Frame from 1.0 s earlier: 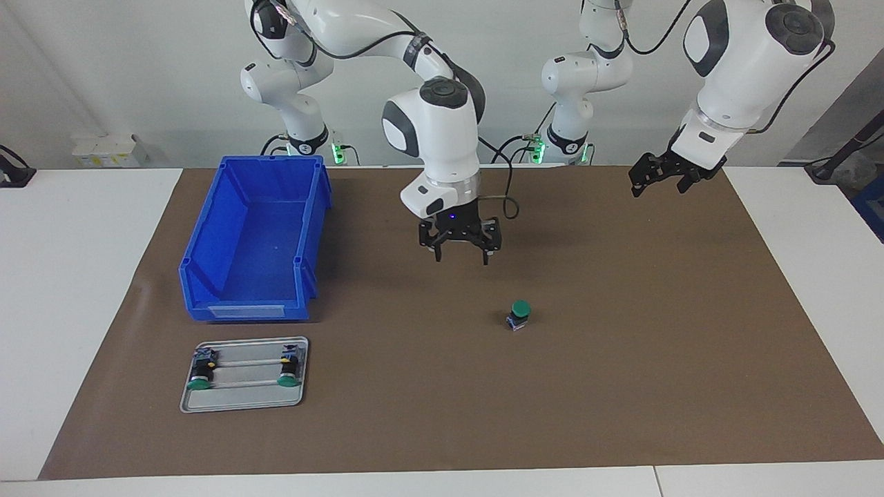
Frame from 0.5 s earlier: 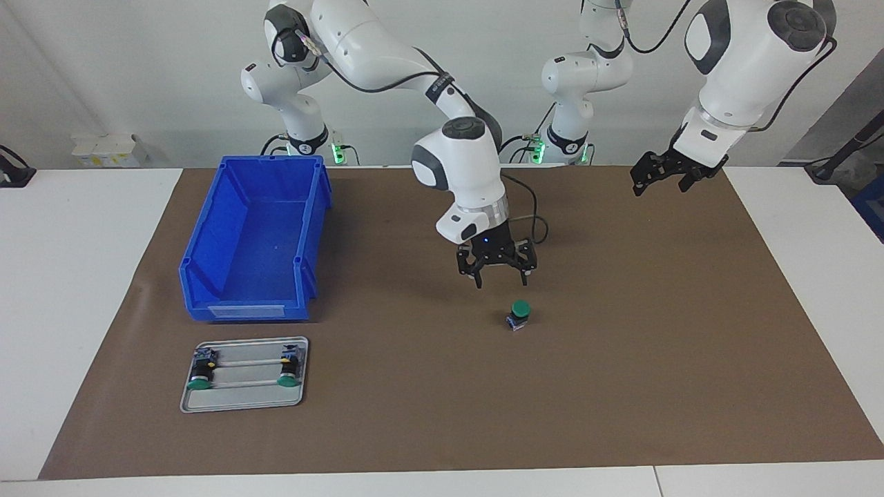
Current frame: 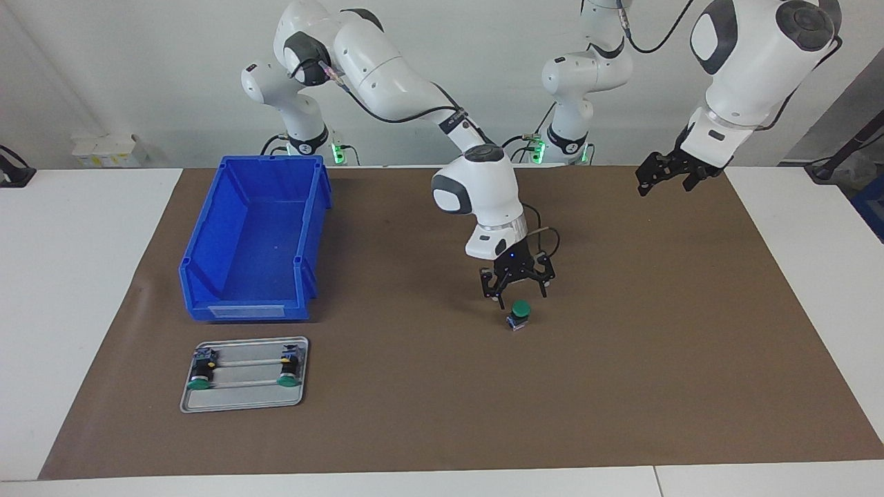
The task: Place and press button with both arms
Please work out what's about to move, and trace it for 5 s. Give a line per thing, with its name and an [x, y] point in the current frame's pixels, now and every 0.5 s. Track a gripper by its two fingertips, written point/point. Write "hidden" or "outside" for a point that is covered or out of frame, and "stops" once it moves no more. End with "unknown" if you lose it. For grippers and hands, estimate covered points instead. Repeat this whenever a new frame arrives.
green push button: [518, 315] [518, 315] [518, 316] [484, 322] [368, 327] [290, 303] [247, 268] [250, 268] [260, 264] stops
robot's left gripper: [646, 191]/[688, 186] [643, 189]/[685, 185] [656, 188]/[698, 183] [668, 197]/[711, 193] [676, 204]/[720, 199] [671, 215]/[714, 211] [671, 215]/[714, 212] [662, 214]/[706, 211] stops
robot's right gripper: [504, 308]/[543, 297] [502, 322]/[535, 311] [514, 324]/[528, 319] [491, 342]/[507, 338] [333, 337]/[353, 337] [250, 294]/[269, 295] [237, 273]/[253, 275] [247, 274]/[262, 275] [252, 272]/[266, 273] [241, 266]/[275, 269] [212, 247]/[255, 252]

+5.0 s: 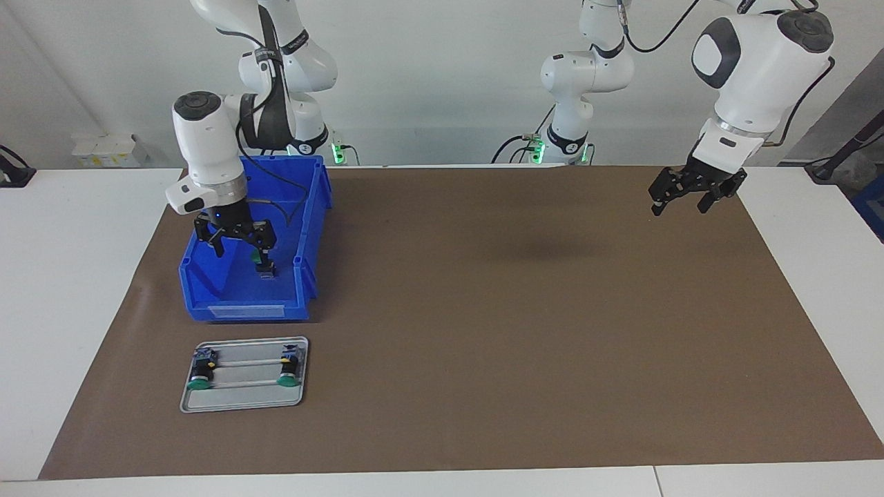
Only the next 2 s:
robot's right gripper: [213, 248]/[256, 253] [194, 216]/[241, 222] [182, 180]/[230, 187] [178, 184]/[229, 187] [171, 184]/[223, 186]

